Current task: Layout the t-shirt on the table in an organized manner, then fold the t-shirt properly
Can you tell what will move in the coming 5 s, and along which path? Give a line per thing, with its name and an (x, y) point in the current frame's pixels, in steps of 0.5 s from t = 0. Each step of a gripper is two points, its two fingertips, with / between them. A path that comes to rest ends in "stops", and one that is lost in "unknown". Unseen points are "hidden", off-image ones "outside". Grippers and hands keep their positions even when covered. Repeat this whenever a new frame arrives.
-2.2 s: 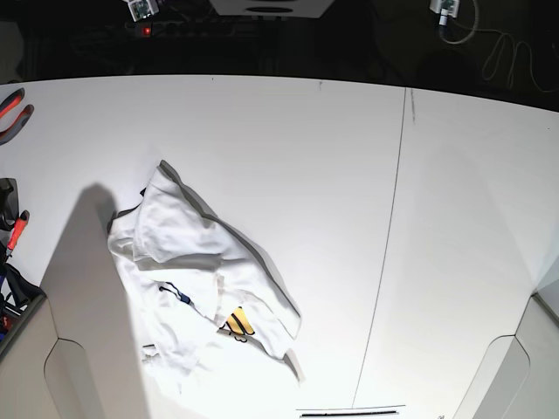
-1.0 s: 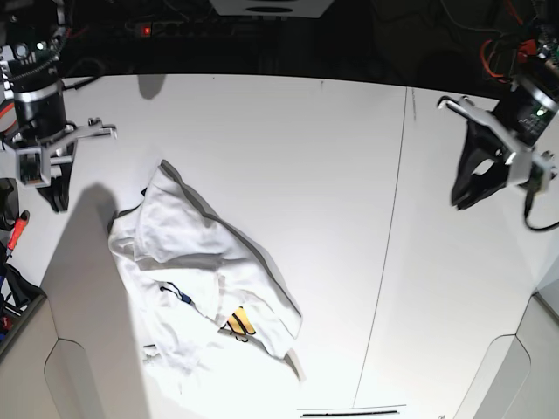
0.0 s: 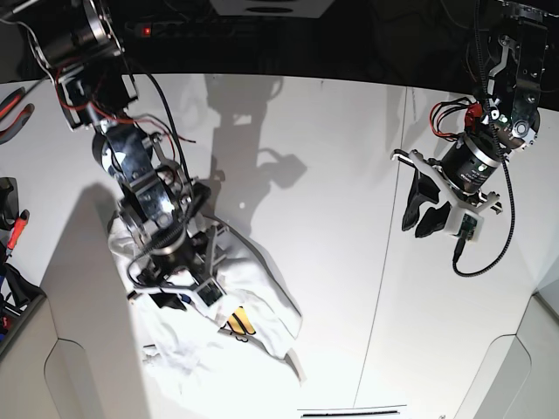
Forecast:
white printed t-shirt: (203, 301) (203, 301) (203, 301) (202, 302) (201, 303) (200, 302) (200, 301) (204, 279) (209, 248) (208, 241) (206, 239)
robot's left gripper: (420, 228)/(404, 222) (421, 231)/(405, 224) (421, 230)/(405, 224) (421, 231)/(405, 224) (421, 233)/(405, 226) (421, 233)/(405, 226) (423, 234)/(407, 227) (427, 244)/(411, 238) (430, 255)/(414, 249) (424, 262)/(408, 256) (320, 267)/(319, 267)
robot's right gripper: (202, 292)/(177, 309) (216, 288)/(191, 306) (217, 278)/(191, 295) (204, 286)/(180, 303) (179, 307)/(178, 308) (185, 305)/(174, 312) (178, 306)/(177, 307) (228, 272)/(227, 272) (310, 103)/(285, 128) (247, 227)/(244, 228) (224, 219)/(224, 219)

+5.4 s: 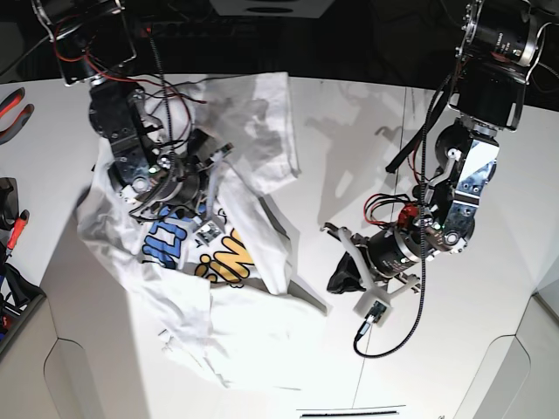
white printed t-shirt: (204, 238) (142, 225) (142, 227) (142, 227) (142, 227) (116, 219) (109, 214) (115, 216) stops
robot's left gripper: (333, 282)/(332, 281) (375, 280)/(363, 269) (329, 262)/(317, 237) (265, 237)/(259, 211) (259, 227)/(258, 226) (214, 370)/(213, 369) (154, 362)/(145, 336) (248, 322)/(232, 302) (230, 289)/(212, 271) (235, 270)/(216, 256) (230, 285)/(210, 273)
robot's right gripper: (189, 174)/(189, 174) (121, 212)/(121, 212) (143, 213)/(143, 213) (120, 182)/(119, 183) (125, 170)/(124, 170) (127, 168)/(126, 168) (127, 167)/(127, 167) (124, 218)/(123, 218) (112, 180)/(112, 180) (112, 155)/(112, 155) (112, 154)/(111, 155)

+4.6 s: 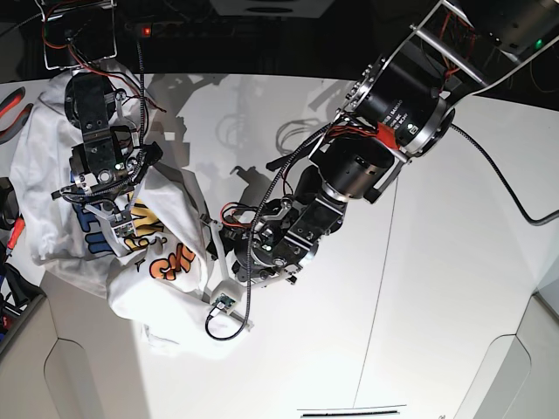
white printed t-shirt: (118, 218) (118, 218) (118, 218) (118, 218) (118, 218) (118, 218) (117, 218) (117, 218) (132, 213) (166, 199) (177, 190)
robot's left gripper: (237, 265)/(218, 252) (227, 291)/(206, 280) (231, 262)/(210, 253) (221, 266)/(199, 259) (225, 271)/(203, 268) (218, 256)/(197, 252) (196, 239)/(195, 239) (237, 250)/(236, 249) (271, 252)/(262, 250) (269, 279)/(253, 275) (246, 280)/(230, 271)
robot's right gripper: (112, 155)/(112, 155) (112, 154)/(111, 155) (112, 154)/(111, 154) (112, 154)/(111, 154) (113, 153)/(112, 154) (113, 153)/(112, 154) (112, 154)/(112, 154) (113, 154)/(113, 154) (153, 151)/(153, 151) (219, 150)/(218, 150) (223, 128)/(223, 128)

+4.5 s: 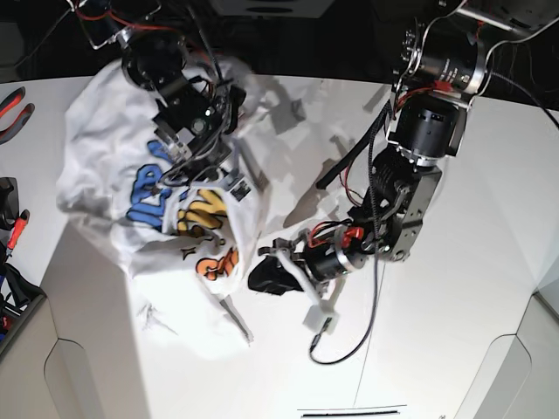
white printed t-shirt: (166, 199) (177, 190) (203, 192) (231, 196) (246, 186) (246, 187) (240, 192) (230, 201) (220, 210) (196, 210) (161, 201)
robot's left gripper: (269, 279)/(253, 275) (246, 280)/(230, 271) (261, 265)/(259, 264) (344, 257)/(342, 257) (342, 221)/(340, 221) (341, 219)/(339, 219) (336, 218)/(334, 217) (327, 219)/(326, 218) (327, 230)/(326, 229) (363, 273)/(345, 266) (363, 274)/(345, 267)
robot's right gripper: (219, 150)/(218, 150) (223, 128)/(223, 128) (223, 135)/(223, 135) (206, 176)/(206, 176) (262, 263)/(242, 273) (272, 260)/(256, 268) (237, 323)/(236, 324) (160, 327)/(159, 327) (201, 375)/(199, 376) (159, 385)/(157, 386) (45, 331)/(43, 330)

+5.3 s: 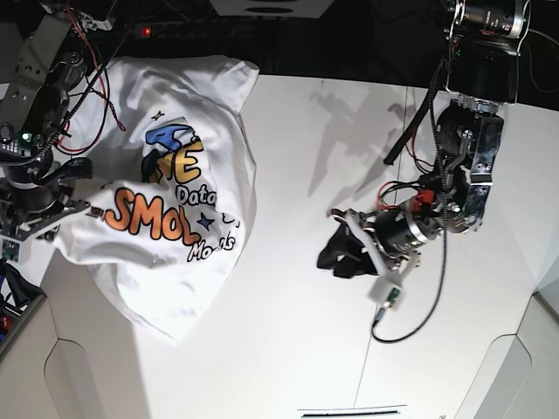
white printed t-shirt: (153, 188) (151, 188) (149, 189) (163, 190) (182, 191) (200, 192) (211, 192) (208, 192) (206, 189) (205, 182) (226, 153)
robot's left gripper: (343, 265)/(325, 256) (262, 306)/(250, 297) (252, 320)/(235, 310) (236, 303)/(218, 295) (285, 292)/(268, 286) (288, 281)/(272, 276) (301, 274)/(284, 268) (281, 294)/(279, 293) (225, 257)/(224, 256) (212, 233)/(201, 219) (204, 294)/(190, 281)
robot's right gripper: (43, 238)/(41, 237) (63, 215)/(62, 215) (66, 276)/(59, 274) (135, 171)/(134, 171) (168, 142)/(168, 142) (205, 129)/(205, 129) (214, 123)/(214, 123) (214, 123)/(214, 124) (214, 123)/(214, 124) (214, 123)/(214, 123) (266, 138)/(266, 138)

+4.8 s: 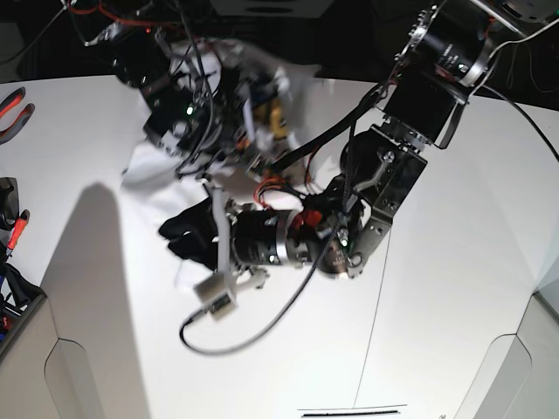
white printed t-shirt: (222, 157) (233, 148) (244, 139) (251, 134) (255, 133) (255, 133) (255, 135) (261, 145) (293, 159) (309, 167) (314, 169)
robot's left gripper: (179, 249)/(167, 233) (253, 290)/(239, 276) (271, 241)/(257, 233) (268, 238)/(255, 230) (246, 213)/(233, 201) (251, 220)/(238, 208) (259, 211)/(245, 196) (289, 278)/(287, 277) (392, 304)/(391, 303) (436, 314)/(434, 313) (459, 323)/(436, 317)
robot's right gripper: (252, 114)/(252, 114) (240, 151)/(240, 152) (213, 140)/(212, 140) (224, 178)/(209, 188) (166, 131)/(155, 135) (170, 126)/(159, 130) (171, 126)/(160, 129) (170, 126)/(161, 129) (167, 144)/(162, 145) (158, 269)/(158, 269) (194, 327)/(194, 327)

